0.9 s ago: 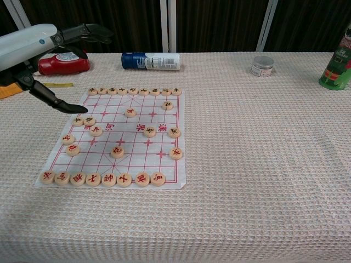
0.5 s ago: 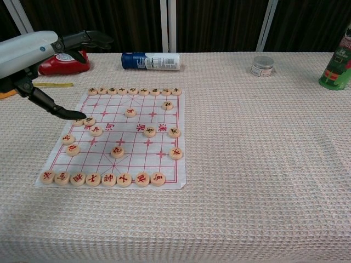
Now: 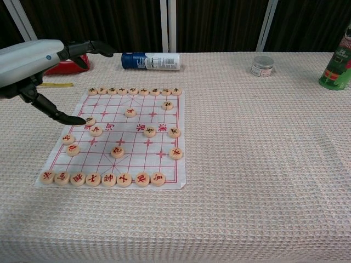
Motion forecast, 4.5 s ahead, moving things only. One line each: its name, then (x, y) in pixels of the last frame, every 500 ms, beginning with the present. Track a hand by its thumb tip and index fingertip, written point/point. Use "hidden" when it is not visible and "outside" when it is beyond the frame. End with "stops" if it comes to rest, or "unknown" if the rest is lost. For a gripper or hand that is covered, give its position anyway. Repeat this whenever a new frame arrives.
round wooden xiangqi piece with red character: (96, 131) (96, 131) (96, 131) (96, 131) (96, 131) (96, 131) (99, 123) (98, 120) stops
five-fingered robot hand: (86, 122)/(112, 55) (68, 135)/(92, 107) (80, 138)/(101, 115) (87, 136)/(102, 120) (89, 136)/(101, 125) (91, 135)/(100, 126) (95, 128)/(103, 119) (94, 124)/(101, 116) (93, 124)/(109, 109) (92, 120)/(116, 96)

